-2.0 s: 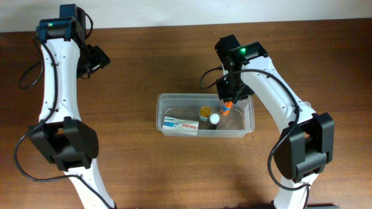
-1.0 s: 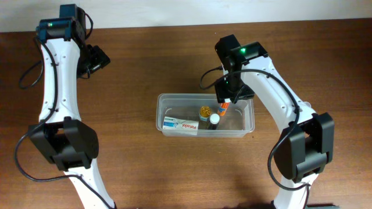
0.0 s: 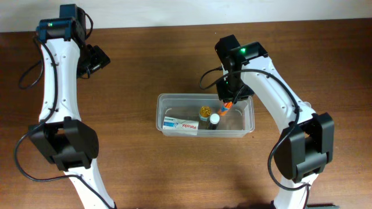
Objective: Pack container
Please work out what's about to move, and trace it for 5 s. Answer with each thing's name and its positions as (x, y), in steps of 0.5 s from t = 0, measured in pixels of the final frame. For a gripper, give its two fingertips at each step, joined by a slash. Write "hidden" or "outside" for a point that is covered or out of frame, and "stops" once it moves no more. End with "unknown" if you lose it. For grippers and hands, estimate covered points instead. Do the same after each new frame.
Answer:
robot's right gripper: (226, 101)/(234, 100) (224, 102)/(237, 100) (230, 101)/(231, 101) (223, 102)/(238, 100) (222, 103)/(239, 100) (227, 102)/(234, 101) (223, 102)/(238, 100) (228, 97)/(244, 95) (230, 87)/(245, 85) (288, 66)/(309, 69) (307, 102)/(331, 110)

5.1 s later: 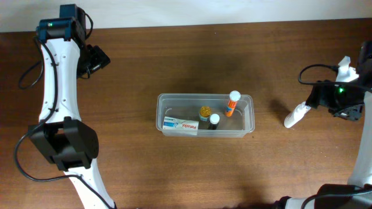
white bottle with clear cap: (297, 115) (297, 115) (297, 115) (297, 115) (297, 115) (297, 115) (298, 114) (292, 108) (273, 103) (255, 109) (245, 113)
robot's right gripper: (306, 103)/(330, 112) (307, 99)/(331, 108) (299, 99)/(322, 108) (293, 104)/(314, 113) (288, 109)/(305, 116) (291, 112)/(301, 116) (294, 113)/(298, 115) (301, 102)/(306, 104) (270, 106)/(276, 106) (252, 109)/(257, 108) (244, 114)/(249, 114)

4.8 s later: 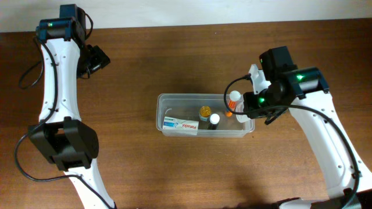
white bottle with clear cap: (246, 111) (244, 115) (241, 117) (238, 120) stops
robot's right gripper: (245, 112)/(250, 112) (243, 115)/(248, 115) (233, 119)/(238, 118) (234, 120)/(239, 119) (232, 124)/(242, 122) (229, 120)/(246, 117) (238, 100)/(262, 95) (272, 143)/(310, 131) (280, 147)/(318, 134) (290, 160)/(329, 145) (263, 128)/(296, 118)

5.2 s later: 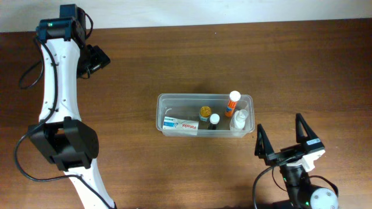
robot's left gripper: (76, 84)/(101, 68) (76, 84)/(101, 68) (76, 84)/(101, 68) (76, 84)/(101, 68) (76, 84)/(101, 68) (73, 68)/(107, 48) (29, 145)/(71, 126) outside (67, 156)/(94, 141) (89, 132)/(113, 126) (92, 134)/(120, 128)
robot's right gripper: (261, 124)/(293, 116) (257, 124)/(287, 118) (251, 129)/(281, 122) (248, 132)/(276, 124) stops

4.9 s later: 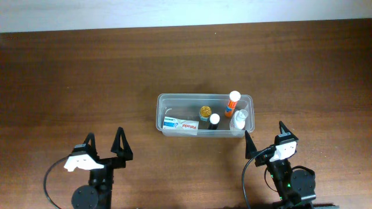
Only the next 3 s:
robot's left gripper: (92, 133)/(119, 128) (95, 134)/(127, 133) stops

